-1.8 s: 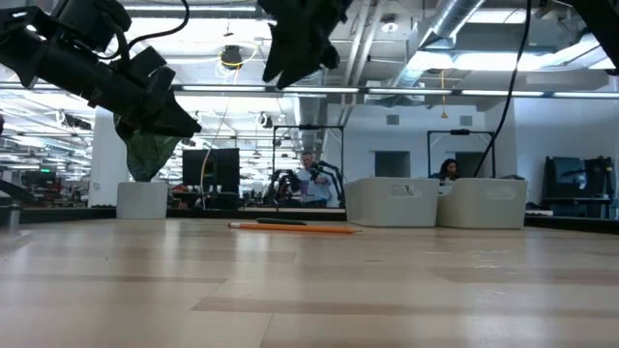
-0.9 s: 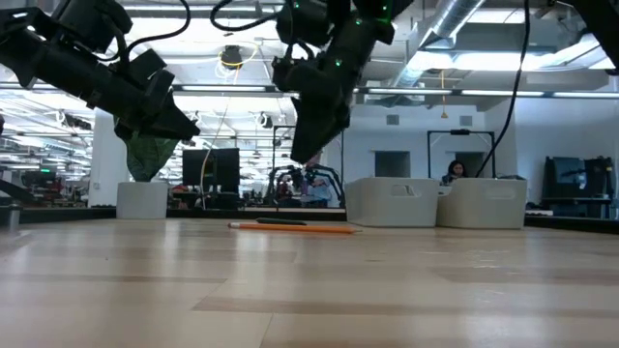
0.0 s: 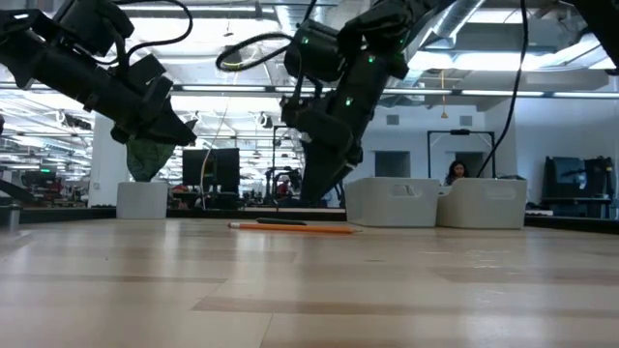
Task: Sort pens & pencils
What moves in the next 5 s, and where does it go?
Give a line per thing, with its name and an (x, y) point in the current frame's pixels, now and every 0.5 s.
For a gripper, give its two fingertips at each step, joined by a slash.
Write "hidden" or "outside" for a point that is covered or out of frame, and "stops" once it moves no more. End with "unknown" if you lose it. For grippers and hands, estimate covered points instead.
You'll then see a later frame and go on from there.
orange pencil: (294, 228) (294, 228) (294, 228) (291, 228) (290, 228) (286, 228) (286, 228) (291, 223) (305, 192) (315, 138) (338, 141)
robot's right gripper: (305, 202)/(313, 203) (307, 240)/(315, 237) (310, 241)/(314, 240) (311, 241)/(313, 241) (312, 242)/(314, 241) (302, 233)/(304, 233) (302, 231)/(304, 231) (307, 222)/(309, 222) (311, 196)/(313, 196) (319, 135)/(322, 137) (342, 125)/(346, 126)

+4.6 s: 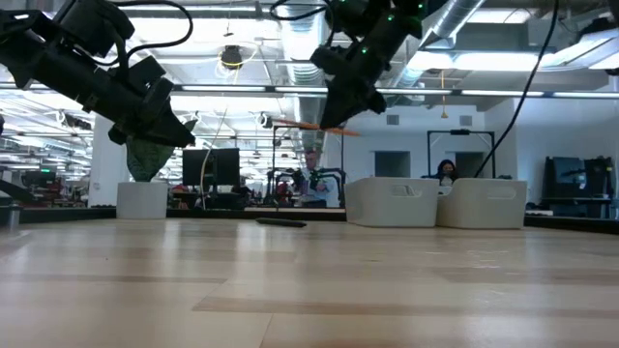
orange pencil: (317, 127) (343, 144) (369, 162) (390, 176) hidden hidden (399, 193) hidden hidden hidden hidden
robot's right gripper: (323, 128)/(326, 130) (350, 131)/(354, 132) (379, 161)/(383, 161) (389, 176)/(393, 177) (392, 186)/(395, 186) (397, 195)/(400, 195) (395, 194)/(399, 194) (395, 194)/(400, 194) (395, 194)/(400, 194) (395, 195)/(400, 195) (389, 173)/(394, 174)

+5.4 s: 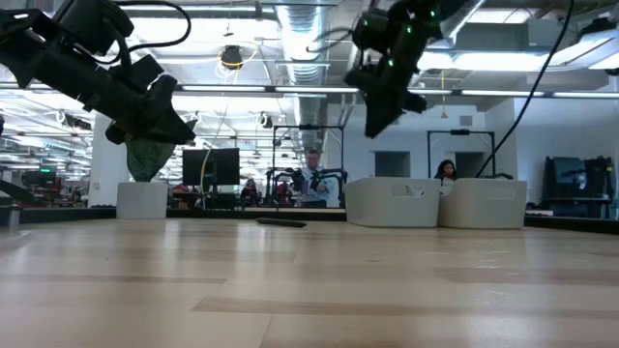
robot's left gripper: (186, 141)/(194, 137) (186, 142)/(194, 137) (184, 141)/(192, 137) (182, 143)/(193, 136) (181, 148)/(198, 130) (201, 114)/(214, 89) (193, 96)/(210, 74) (214, 111)/(235, 92) (251, 149)/(275, 134) (257, 159)/(283, 147) (253, 153)/(279, 143)
robot's right gripper: (367, 136)/(372, 138) (357, 108)/(361, 111) (358, 82)/(361, 85) (388, 56)/(391, 59) (430, 76)/(433, 77) (442, 107)/(447, 108) (431, 107)/(436, 109) stops

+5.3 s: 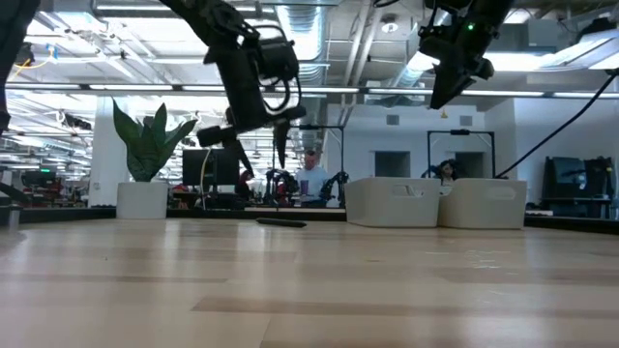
robot's left gripper: (254, 177)/(281, 168) (256, 194)/(283, 186) (256, 210)/(283, 202) (254, 210)/(281, 203) (253, 210)/(279, 203) (254, 225)/(281, 219) (256, 217)/(283, 216) (242, 216)/(271, 217) (262, 227)/(290, 225) stops

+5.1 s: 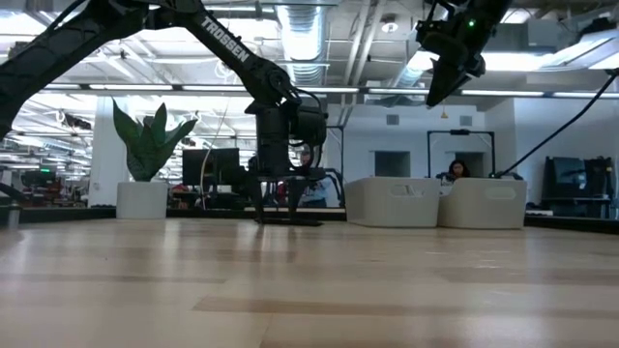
black pen: (289, 222) (289, 222) (284, 222) (280, 222) (276, 222) (276, 222) (275, 222) (282, 216) (296, 185) (312, 130) (325, 81)
robot's left gripper: (262, 228)/(288, 226) (261, 228)/(288, 227) (264, 228)/(280, 227) (270, 228)/(277, 228) (271, 228)/(275, 228) (271, 228)/(274, 227) (270, 228)/(273, 227) (280, 221)/(283, 221) (298, 191)/(301, 190) (315, 134)/(318, 133) (323, 80)/(325, 79)
robot's right gripper: (429, 105)/(431, 106) (429, 105)/(431, 106) (429, 105)/(432, 106) (429, 105)/(432, 106) (429, 105)/(432, 106) (429, 105)/(432, 106) (430, 106)/(433, 106) (430, 106)/(433, 106) (435, 108)/(437, 109) (436, 109)/(439, 109) (408, 83)/(410, 86)

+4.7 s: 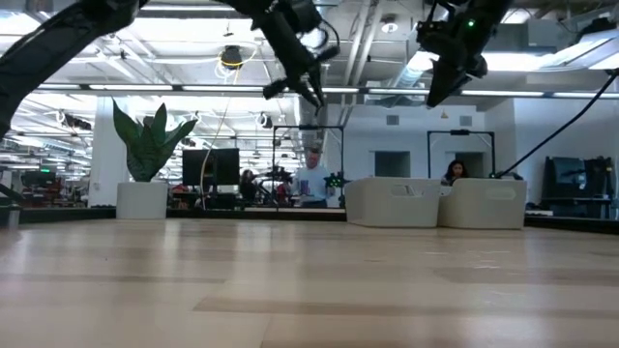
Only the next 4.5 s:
black pen: (319, 104) (329, 65) (345, 32) (355, 16) (359, 7) (362, 0) (361, 0) hidden hidden hidden
robot's left gripper: (321, 108)/(324, 107) (333, 60)/(334, 58) (351, 27)/(353, 24) (361, 6)/(361, 3) outside outside outside outside outside outside
robot's right gripper: (429, 105)/(432, 106) (393, 62)/(396, 66) (374, 19)/(377, 26) (369, 2)/(374, 21) outside outside outside outside outside outside

